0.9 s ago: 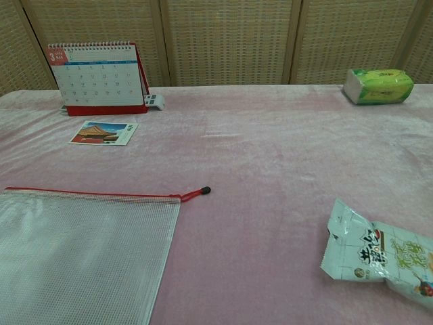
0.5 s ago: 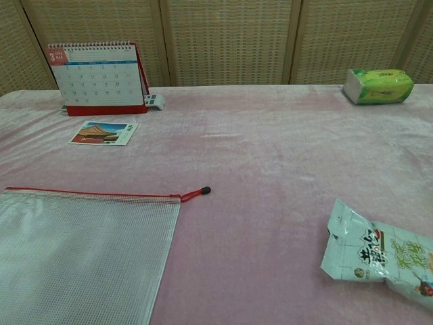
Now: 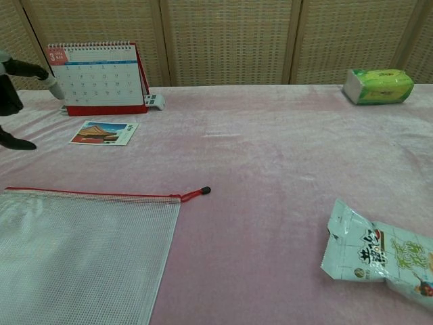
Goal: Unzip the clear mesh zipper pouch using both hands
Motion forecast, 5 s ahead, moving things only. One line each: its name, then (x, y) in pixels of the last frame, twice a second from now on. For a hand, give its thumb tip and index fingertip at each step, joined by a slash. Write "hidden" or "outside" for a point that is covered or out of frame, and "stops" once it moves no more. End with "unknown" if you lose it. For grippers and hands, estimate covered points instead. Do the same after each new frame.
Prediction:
clear mesh pouch with red zipper: (65, 264) (65, 264) (65, 264) (65, 264) (65, 264) (65, 264) (71, 260) (104, 240) (131, 221) (153, 208) (163, 205)
left robot hand: (35, 147)/(62, 98) (169, 157)/(175, 148) (190, 183)/(195, 175) (195, 196)/(201, 187) (194, 197)/(198, 190) (194, 195)/(198, 191) (197, 172)/(200, 170) (199, 122)/(203, 120) (211, 92)/(214, 89) (227, 78)/(230, 75) (243, 77)/(245, 74)
right robot hand: outside outside outside outside outside outside outside (432, 148)/(409, 116) (337, 158)/(315, 132) (277, 153)/(265, 133) (254, 134)/(250, 122)

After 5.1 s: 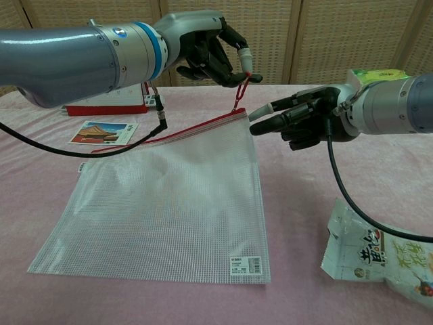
clear mesh pouch with red zipper: (164, 204) (169, 204) (174, 199) (179, 193) (198, 178) (209, 162) (221, 144) (222, 145) (220, 166) (217, 174) (216, 175)
left robot hand: (246, 77)/(248, 74) (249, 77)/(251, 73) (246, 75)/(248, 72) (235, 78)/(239, 74) (198, 85)/(202, 81) (158, 89)/(162, 85) (107, 90)/(110, 87) (85, 89)/(90, 79) (84, 97)/(95, 57) (19, 81)/(28, 37) outside
right robot hand: (251, 130)/(248, 119) (248, 126)/(249, 117) (252, 122)/(255, 114) (255, 113)/(258, 107) (262, 89)/(266, 85) (279, 73)/(282, 70) (302, 68)/(306, 65) (311, 74)/(315, 68) (315, 89)/(319, 71) (388, 96)/(379, 25) outside

